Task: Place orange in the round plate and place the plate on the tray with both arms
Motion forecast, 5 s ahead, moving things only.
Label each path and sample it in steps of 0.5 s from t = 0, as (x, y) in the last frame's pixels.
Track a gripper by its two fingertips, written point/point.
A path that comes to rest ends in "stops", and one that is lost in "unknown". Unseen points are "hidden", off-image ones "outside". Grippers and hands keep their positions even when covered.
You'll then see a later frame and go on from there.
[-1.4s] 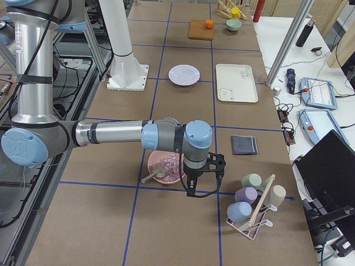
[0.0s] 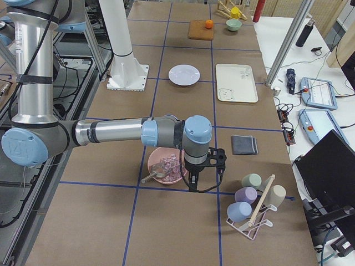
orange: (209, 24) (209, 24) (209, 24) (209, 25) (209, 25) (209, 25) (209, 25) (209, 25) (210, 25) (212, 24) (207, 33)
robot's left gripper: (205, 0)/(204, 5) (208, 14)/(209, 19) (209, 21)/(209, 26) (209, 22)/(209, 27) (209, 21)/(209, 26) (210, 19)/(210, 24) (210, 18)/(210, 23) (208, 21)/(208, 26) (206, 24)/(206, 29) (208, 24)/(207, 29) (214, 24)/(215, 27)
robot's right gripper: (194, 169)/(193, 189) (194, 170)/(192, 190) (194, 169)/(193, 189) (195, 166)/(194, 186) (197, 162)/(195, 182) (197, 162)/(195, 182) (197, 162)/(195, 182) (196, 163)/(195, 183) (197, 163)/(195, 183) (197, 161)/(195, 181) (197, 160)/(196, 180)

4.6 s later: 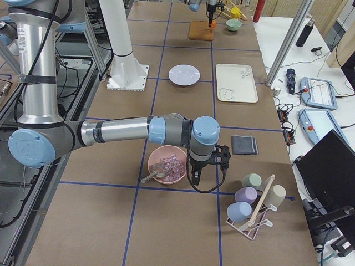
orange: (212, 24) (205, 36) (199, 48) (193, 59) (189, 68) (186, 72) (185, 74) hidden hidden hidden (185, 74)
robot's left gripper: (209, 24)/(209, 28) (214, 26)/(215, 29) (200, 45)/(203, 49) (187, 62)/(190, 68) (185, 70)/(186, 76) (183, 71)/(185, 77) (186, 65)/(188, 72) (204, 40)/(206, 47) (215, 30)/(218, 36) (218, 27)/(221, 33) (218, 27)/(221, 33)
robot's right gripper: (197, 161)/(195, 181) (197, 160)/(196, 180) (197, 159)/(196, 178) (198, 154)/(197, 174) (199, 151)/(198, 171) (201, 138)/(200, 157) (212, 106)/(210, 122) (203, 86)/(200, 100) (196, 75)/(193, 88) (190, 78)/(187, 90) (186, 78)/(184, 91)

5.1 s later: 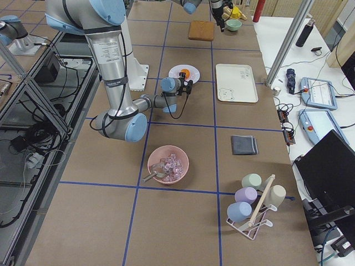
orange: (185, 74) (185, 73) (185, 73) (186, 72) (189, 66) (193, 59) (210, 54) (222, 60) (234, 70) (242, 77) (242, 78)
round white plate: (184, 75) (184, 74) (185, 74) (185, 73) (188, 67) (191, 61) (207, 55) (219, 62) (231, 72) (239, 79) (238, 80)
robot's right gripper: (186, 78)/(183, 91) (183, 75)/(181, 88) (183, 72)/(180, 84) (183, 71)/(180, 83) (185, 69)/(183, 78) (188, 66)/(187, 67) (201, 59)/(201, 60) (223, 66)/(223, 67) (234, 78)/(233, 79) (233, 82)/(231, 86) (229, 86)/(225, 97)

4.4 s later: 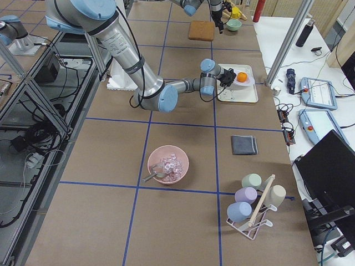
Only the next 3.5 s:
robot's left gripper: (216, 28)/(220, 35) (216, 28)/(220, 35) (215, 26)/(218, 33) (208, 18)/(210, 24) (205, 2)/(204, 7) outside/(201, 1) stops
robot's right gripper: (233, 82)/(232, 83) (231, 84)/(227, 92) (222, 101)/(222, 112) (209, 131)/(214, 144) (203, 151)/(205, 168) (202, 166)/(205, 185) (201, 174)/(203, 194) (200, 175)/(201, 195)

